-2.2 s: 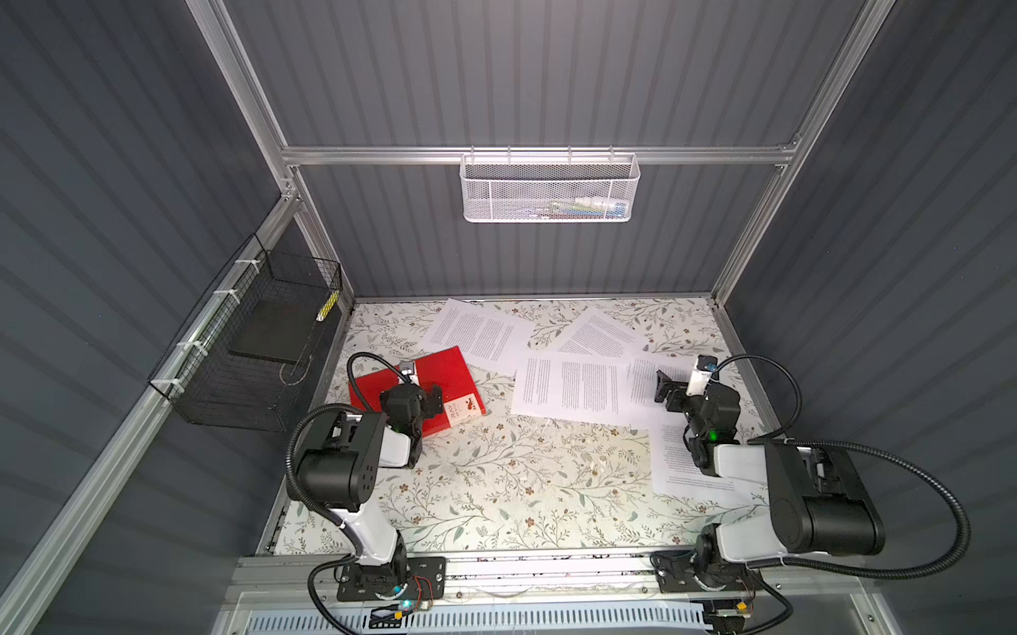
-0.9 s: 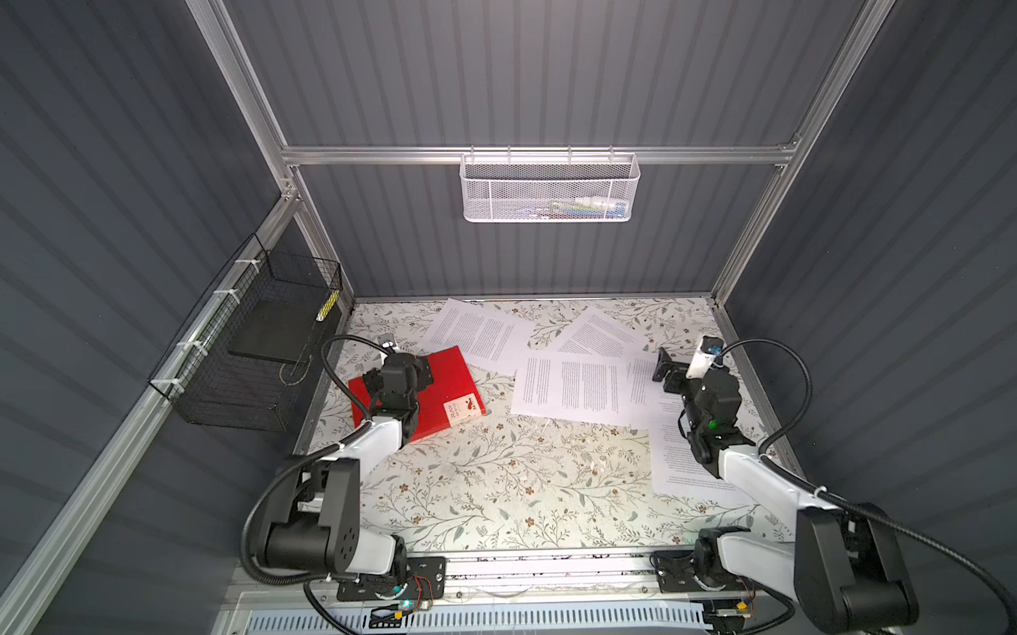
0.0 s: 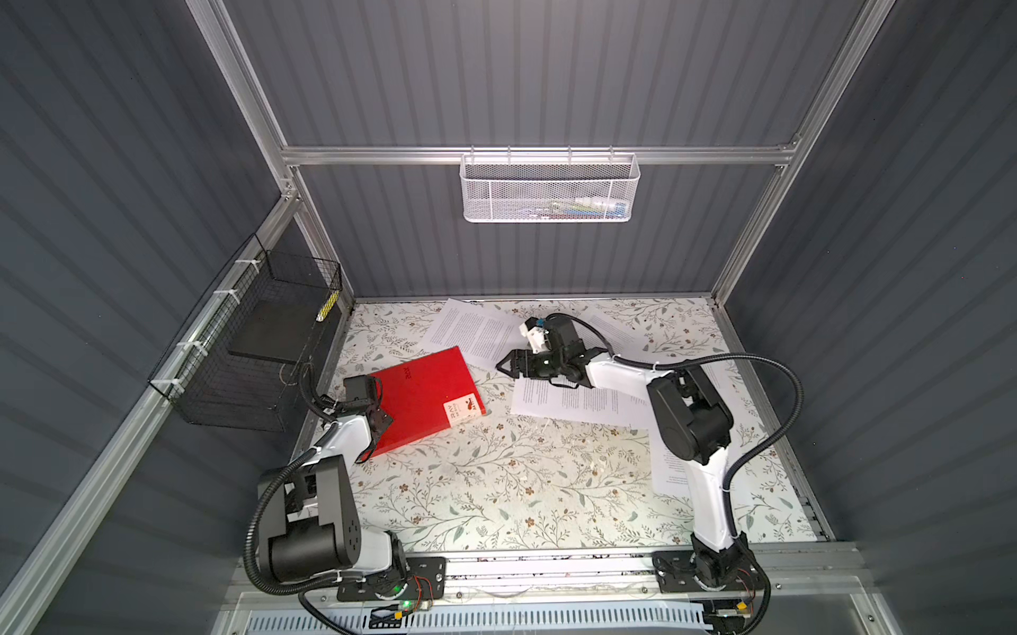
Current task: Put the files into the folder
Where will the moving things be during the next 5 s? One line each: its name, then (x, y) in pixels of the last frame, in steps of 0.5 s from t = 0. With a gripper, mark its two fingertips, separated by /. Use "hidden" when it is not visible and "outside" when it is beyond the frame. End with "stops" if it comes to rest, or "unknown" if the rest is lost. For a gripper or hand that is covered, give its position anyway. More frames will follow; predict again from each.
red folder with black interior: (416, 400) (416, 400) (416, 400) (425, 387) (468, 362) (537, 357) (528, 384) (526, 395) (526, 395) (525, 392) (520, 387)
printed paper sheet: (477, 337) (477, 337) (477, 337) (479, 337) (501, 335) (548, 330) (569, 333) stops
robot's left gripper: (340, 455)/(370, 424) (343, 446)/(372, 416) (353, 430)/(382, 403) (362, 426)/(392, 400) (371, 361)/(406, 339) (408, 374)/(443, 357) (420, 384)/(454, 369) (448, 415)/(478, 397) (463, 403)/(488, 384) (470, 383)/(494, 368) (473, 377)/(497, 364)
robot's right gripper: (497, 367)/(517, 369) (470, 391)/(484, 391) (465, 396)/(474, 397) (476, 393)/(477, 393) (513, 347)/(513, 347) (575, 382)/(576, 383) (560, 402)/(595, 408) (559, 379)/(588, 383) (547, 373)/(572, 377) (543, 378)/(565, 383) (542, 375)/(562, 382)

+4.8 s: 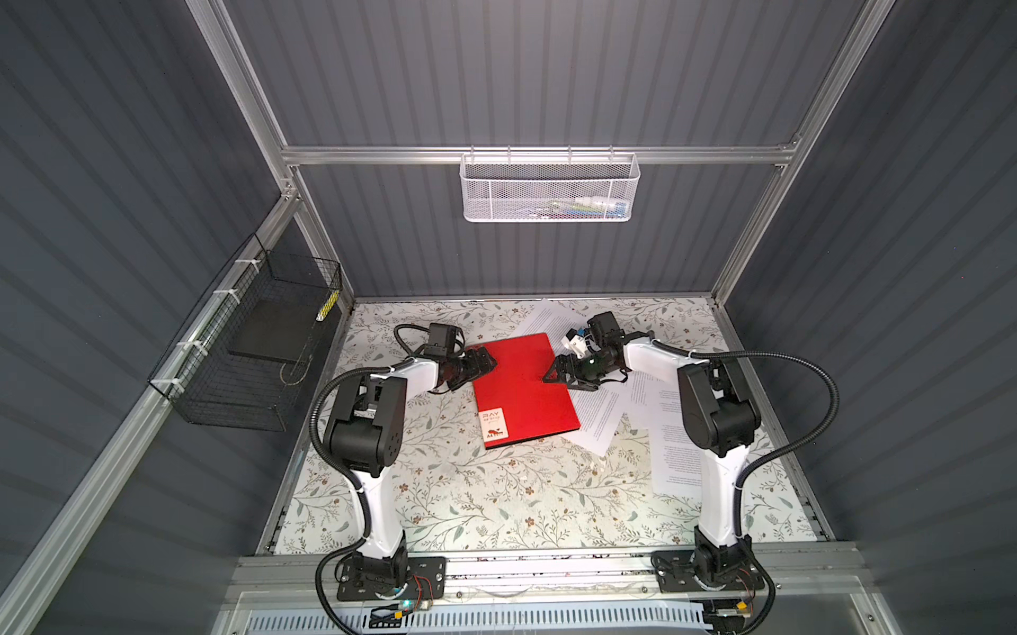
red folder with black interior: (523, 389) (516, 384) (520, 385) (538, 392) (552, 424) (544, 431) (519, 439) (493, 447) stops
robot's left gripper: (472, 377)/(497, 364) (473, 377)/(498, 365) (473, 381)/(500, 369) (447, 372)/(481, 359) (439, 378)/(475, 367) (434, 365)/(472, 354) (391, 288)/(434, 271) (401, 350)/(441, 332) (437, 430)/(469, 412) (437, 446)/(467, 427) (431, 450)/(462, 430)
robot's right gripper: (543, 380)/(564, 387) (542, 370)/(555, 375) (543, 372)/(544, 372) (560, 378)/(560, 378) (569, 410)/(571, 410) (539, 404)/(553, 407) (440, 398)/(459, 394) (481, 414)/(499, 408) (518, 439)/(531, 437) (502, 451)/(515, 449) (496, 459)/(506, 458)

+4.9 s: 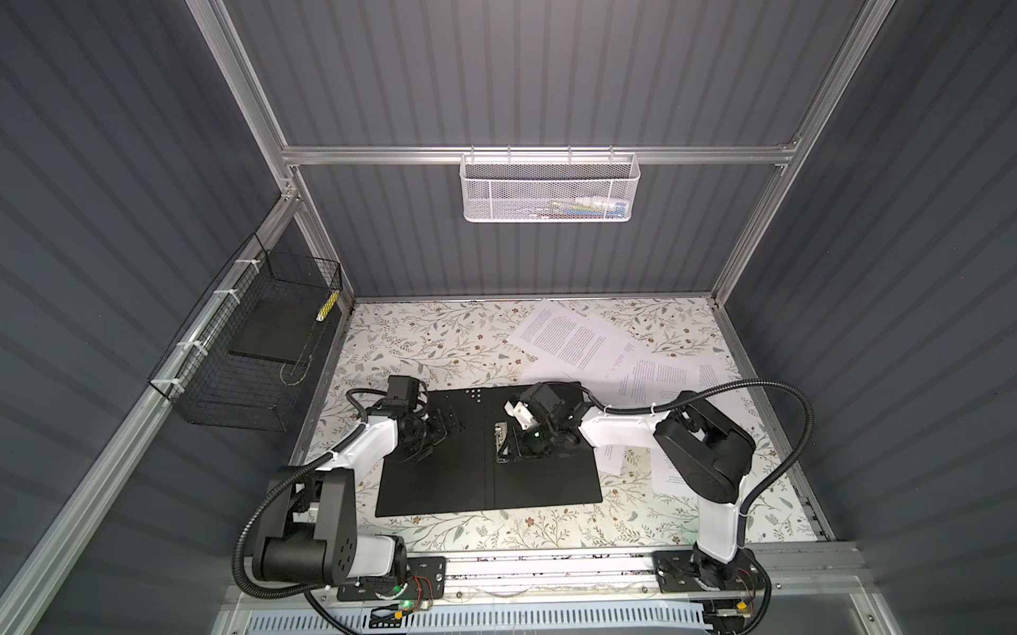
robot's left gripper: (433, 449)/(463, 428) (430, 451)/(461, 429) (430, 451)/(461, 429) (430, 451)/(461, 429) (430, 451)/(460, 428) (429, 451)/(459, 428) (428, 449)/(458, 426) (427, 450)/(459, 428) (458, 408)/(493, 397) (485, 434)/(522, 425) (484, 429)/(518, 424)
robot's right gripper: (498, 456)/(507, 456) (494, 456)/(504, 455) (494, 463)/(500, 462) (493, 464)/(497, 463) (495, 464)/(496, 463) (499, 464)/(499, 464) (491, 456)/(503, 456) (511, 457)/(531, 455) (573, 414)/(605, 421) (585, 428)/(618, 437) (580, 425)/(610, 433)

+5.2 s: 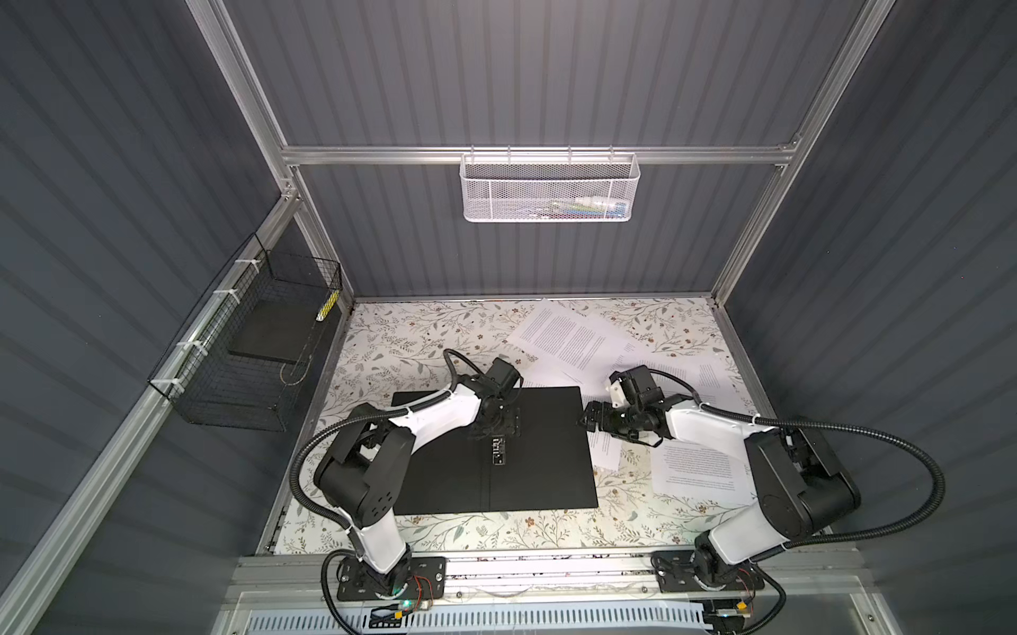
red folder with black interior: (485, 451) (484, 451) (480, 449) (462, 441) stops
printed paper sheet: (577, 413) (577, 411) (577, 410) (598, 426) (599, 427) stops
robot's left gripper: (487, 434)/(516, 432) (486, 436)/(508, 436) (480, 435)/(499, 435) (461, 426)/(483, 426) (525, 402)/(557, 403) (557, 418)/(586, 416) (562, 416)/(589, 415) (571, 405)/(599, 406) (585, 394)/(614, 396) (573, 398)/(604, 395) (571, 406)/(602, 401)
robot's right gripper: (579, 422)/(608, 430) (577, 420)/(604, 427) (581, 417)/(606, 427) (600, 432)/(625, 449) (611, 395)/(642, 410) (614, 400)/(644, 412) (605, 406)/(631, 421) (607, 408)/(634, 425) (605, 412)/(630, 433) (616, 397)/(644, 417) (616, 405)/(645, 425)

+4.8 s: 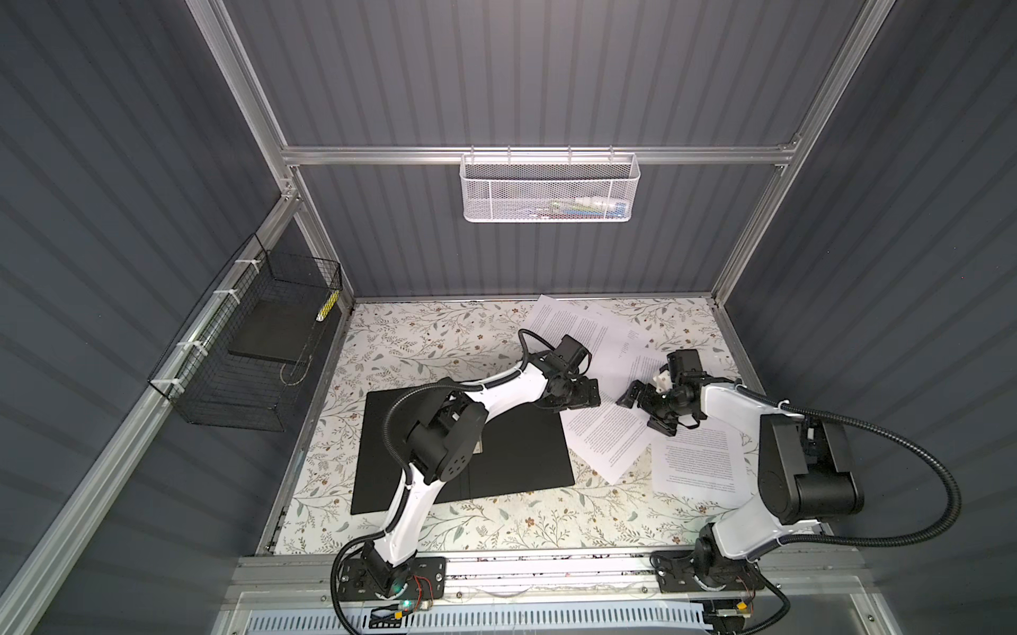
printed paper sheet: (607, 424) (604, 424) (596, 422) (594, 422) (593, 422) (593, 422) (593, 422) (593, 421) (589, 418) stops
printed paper sheet: (674, 397) (664, 402) (645, 419) (647, 416) (647, 406) (646, 380) stops
printed paper sheet: (698, 456) (698, 459) (691, 484) (691, 479) (685, 460) (681, 420) stops
robot's right gripper: (618, 403)/(646, 423) (607, 410)/(636, 430) (583, 436)/(613, 455) (629, 413)/(658, 437) (635, 402)/(660, 430) (634, 363)/(654, 389) (619, 419)/(643, 443) (596, 419)/(621, 440) (584, 415)/(605, 433) (584, 410)/(606, 423) (590, 391)/(605, 403)

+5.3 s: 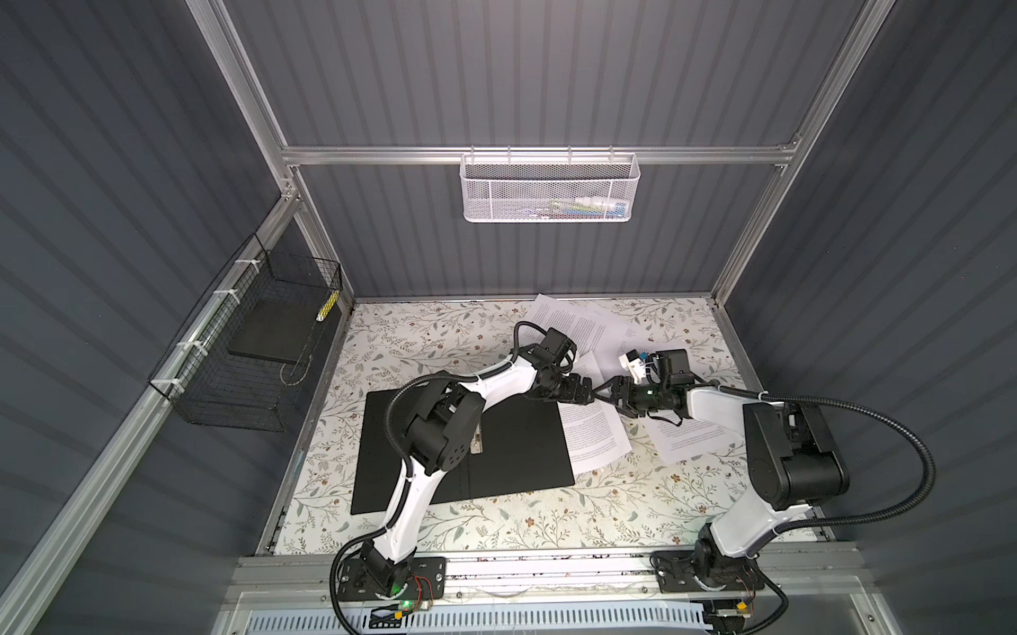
printed paper sheet: (590, 413) (591, 410) (593, 408) (584, 399) (562, 402) (528, 425) (521, 428) stops
robot's left gripper: (563, 400)/(593, 402) (563, 400)/(593, 402) (561, 393)/(594, 395) (480, 378)/(519, 380) (439, 390)/(483, 396) (427, 404)/(471, 412) (427, 410)/(471, 418) stops
robot's right gripper: (592, 394)/(603, 403) (600, 404)/(602, 405) (611, 396)/(612, 396) (614, 381)/(615, 381) (541, 367)/(542, 368) (558, 419)/(559, 420) (549, 422)/(550, 423) stops

